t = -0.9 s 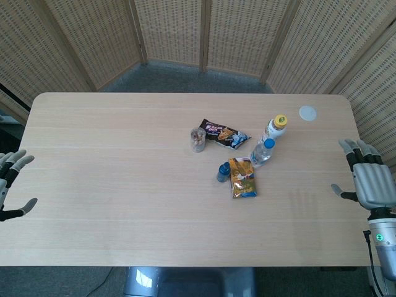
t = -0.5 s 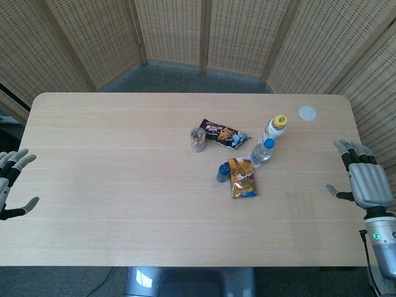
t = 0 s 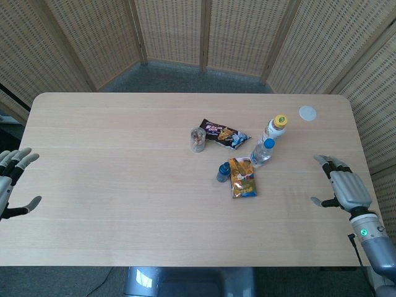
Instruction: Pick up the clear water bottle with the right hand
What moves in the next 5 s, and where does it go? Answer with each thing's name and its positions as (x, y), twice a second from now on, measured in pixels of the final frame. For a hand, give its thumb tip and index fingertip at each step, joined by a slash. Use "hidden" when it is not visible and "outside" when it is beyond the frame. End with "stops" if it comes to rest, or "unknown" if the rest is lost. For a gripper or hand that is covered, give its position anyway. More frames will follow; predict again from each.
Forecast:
clear water bottle with blue cap: (262, 153) (262, 153) (262, 153) (258, 153) (251, 153) (247, 155) (249, 155) (240, 157) (236, 159) (233, 159) (231, 156)
orange snack bag: (243, 178) (243, 178) (243, 178) (242, 178) (240, 179) (238, 179) (238, 179) (235, 182) (232, 184) stops
small blue bottle: (223, 172) (223, 172) (223, 172) (223, 172) (220, 175) (218, 177) (218, 177) (213, 183) (210, 187) stops
left robot hand: (40, 197)/(38, 155) (40, 195)/(37, 153) (40, 194)/(38, 152) (37, 193)/(34, 151) (37, 194)/(34, 152) (36, 194)/(33, 152) (35, 196)/(32, 153) (32, 197)/(28, 155) (31, 198)/(27, 156) (29, 199)/(25, 157) (25, 199)/(20, 157)
right robot hand: (312, 198)/(314, 156) (294, 191)/(296, 153) (280, 186)/(281, 150) (270, 183)/(270, 148) (263, 186)/(260, 151) (260, 189)/(256, 153) (262, 182)/(260, 147) (250, 183)/(247, 148) (243, 179)/(241, 145) (233, 174)/(231, 140) (228, 170)/(225, 135)

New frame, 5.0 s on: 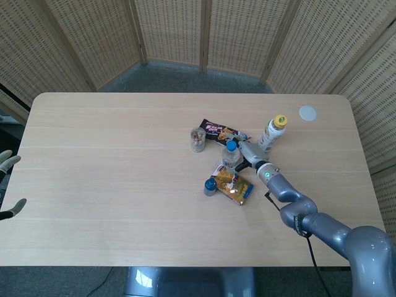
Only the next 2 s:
clear water bottle with blue cap: (231, 156) (241, 158) (253, 156) (259, 146) (253, 134)
left robot hand: (25, 199)/(20, 157) (27, 199)/(22, 157) (30, 198)/(26, 157) (35, 199)/(31, 157) (34, 200)/(30, 159)
right robot hand: (228, 170)/(225, 135) (237, 167)/(234, 142) (248, 162)/(246, 145) (253, 154)/(251, 136) (247, 143)/(246, 124)

